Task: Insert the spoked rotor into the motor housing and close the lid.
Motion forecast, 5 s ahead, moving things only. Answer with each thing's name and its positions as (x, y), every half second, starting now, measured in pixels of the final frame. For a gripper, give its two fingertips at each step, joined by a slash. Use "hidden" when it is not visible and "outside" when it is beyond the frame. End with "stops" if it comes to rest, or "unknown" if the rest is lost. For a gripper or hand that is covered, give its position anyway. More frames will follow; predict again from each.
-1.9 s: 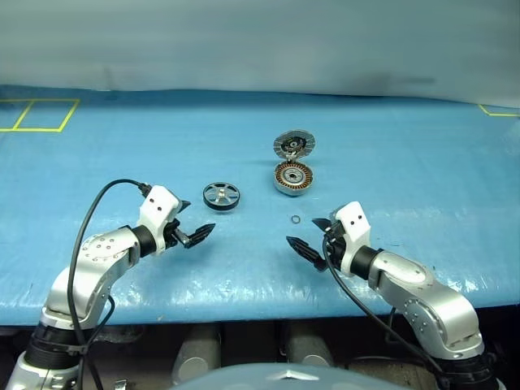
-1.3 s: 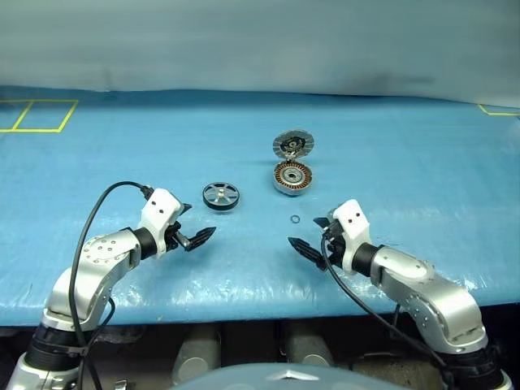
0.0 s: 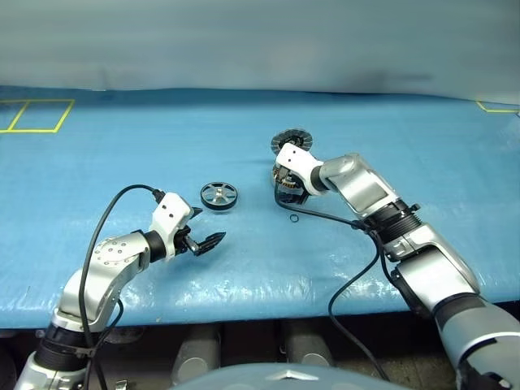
motor housing with copper coils: (292, 178) (292, 178) (287, 176) (264, 204) (253, 220) (248, 227) (249, 228) stops
round metal lid: (292, 143) (292, 143) (292, 144) (269, 171) (258, 184) (249, 193) (249, 192) (254, 191) stops
right gripper: (276, 192)/(299, 174) (279, 188)/(299, 173) (275, 186)/(292, 171) (253, 216)/(271, 199) (243, 233)/(260, 215) (238, 243)/(256, 223) (233, 245)/(262, 223) (276, 235)/(297, 212) (277, 224)/(301, 214) (279, 222)/(300, 214) (288, 217)/(296, 214)

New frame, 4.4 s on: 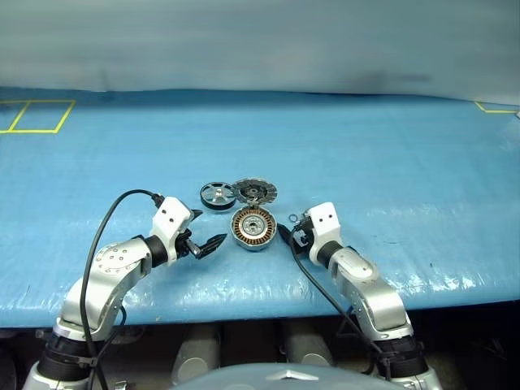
small metal washer: (292, 218) (292, 218) (291, 219) (260, 216) (252, 223) stops
right gripper: (277, 223)/(301, 214) (288, 216)/(296, 214) (288, 220)/(295, 214) (257, 218)/(264, 211) (247, 224)/(255, 218) (244, 224)/(254, 217) (240, 225)/(254, 216) (243, 222)/(253, 213) (247, 226)/(254, 220) (250, 227)/(255, 223) (251, 223)/(254, 219)

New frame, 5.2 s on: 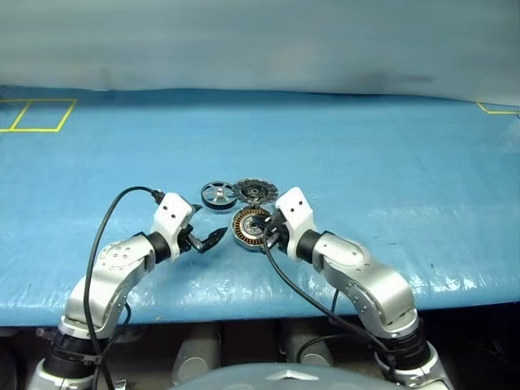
spoked rotor: (218, 196) (218, 196) (218, 196) (218, 196) (218, 196) (218, 196) (218, 196) (217, 196) (215, 196) (209, 201) (207, 210)
left gripper: (227, 227)/(202, 206) (212, 195)/(190, 167) (210, 176)/(199, 145) (215, 184)/(209, 158) (218, 192)/(215, 171) (222, 196)/(220, 177) (221, 200)/(219, 182) (219, 203)/(218, 187) (219, 203)/(217, 190) (211, 205)/(209, 194) (207, 215)/(207, 201)
right gripper: (251, 222)/(253, 217) (262, 220)/(265, 217) (261, 226)/(263, 223) (269, 229)/(272, 226) (275, 231)/(278, 228) stops

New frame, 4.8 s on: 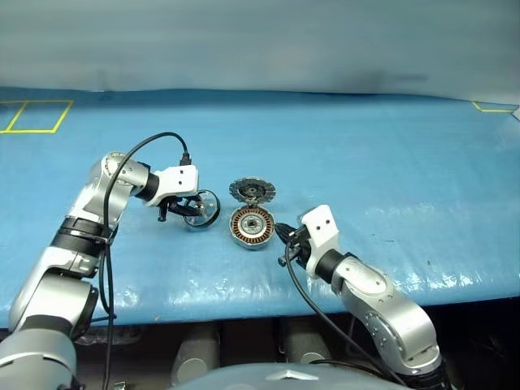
spoked rotor: (201, 209) (216, 212) (240, 220) (252, 220) (251, 220) (250, 219) (250, 221) stops
left gripper: (201, 214)/(201, 200) (214, 218)/(215, 202) (236, 225)/(241, 210) (249, 225)/(256, 210) (248, 225)/(254, 210) (246, 224)/(253, 210) (245, 229)/(259, 212) (243, 234)/(265, 215) (246, 239)/(268, 215) (250, 233)/(255, 223) (245, 234)/(242, 231)
right gripper: (274, 226)/(276, 223) (278, 239)/(280, 236) (279, 241)/(281, 238) (279, 241)/(282, 238) (280, 241)/(283, 238) (280, 242)/(283, 240) (281, 242)/(284, 240) (283, 242)/(285, 240) (284, 241)/(286, 239) (293, 212)/(295, 209) (284, 180)/(286, 178)

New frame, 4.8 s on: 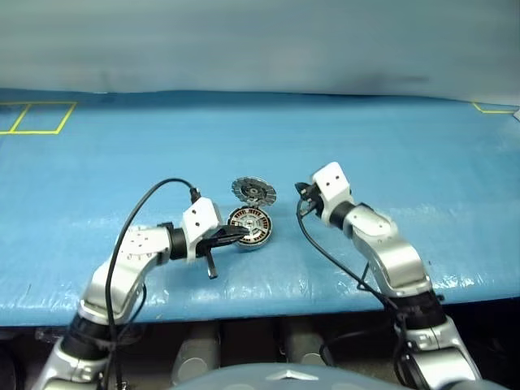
round metal lid: (254, 191) (254, 191) (252, 198) (249, 213) (249, 223) stops
left gripper: (249, 232)/(247, 229) (237, 236)/(235, 233) (230, 238)/(228, 235) (229, 239)/(227, 236) (228, 241)/(225, 238) (229, 242)/(227, 240) (231, 243)/(228, 240) (232, 244)/(229, 241) (232, 244)/(229, 242) (231, 244)/(229, 241) (228, 229)/(225, 226)
right gripper: (295, 185)/(297, 183) (267, 173)/(269, 170) (247, 179)/(249, 176) (238, 202)/(240, 200) (234, 218)/(236, 215) (234, 221)/(243, 213) (232, 222)/(255, 204) (231, 228)/(254, 207) stops

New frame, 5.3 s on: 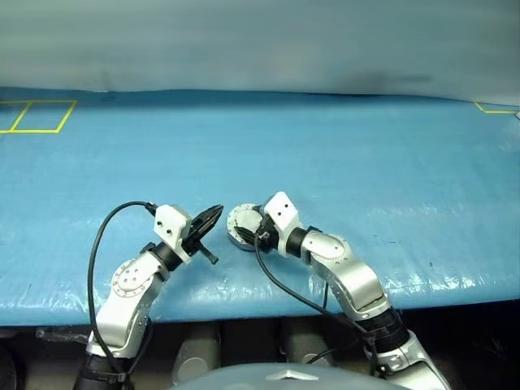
left gripper: (223, 207)/(221, 205) (228, 211)/(226, 208) (233, 215)/(231, 212) (238, 218)/(236, 214) (236, 219)/(235, 216) (237, 222)/(236, 219) (238, 221)/(236, 218) (238, 221)/(236, 218) (236, 220)/(235, 217) (233, 219)/(232, 216) (232, 219)/(231, 215)
right gripper: (234, 227)/(253, 208) (234, 228)/(252, 209) (234, 230)/(252, 210) (234, 231)/(252, 210) (235, 232)/(253, 211) (250, 237)/(274, 220) (271, 229)/(288, 231) (265, 227)/(267, 224) (257, 225)/(259, 223) (261, 228)/(263, 226) (258, 232)/(260, 230)

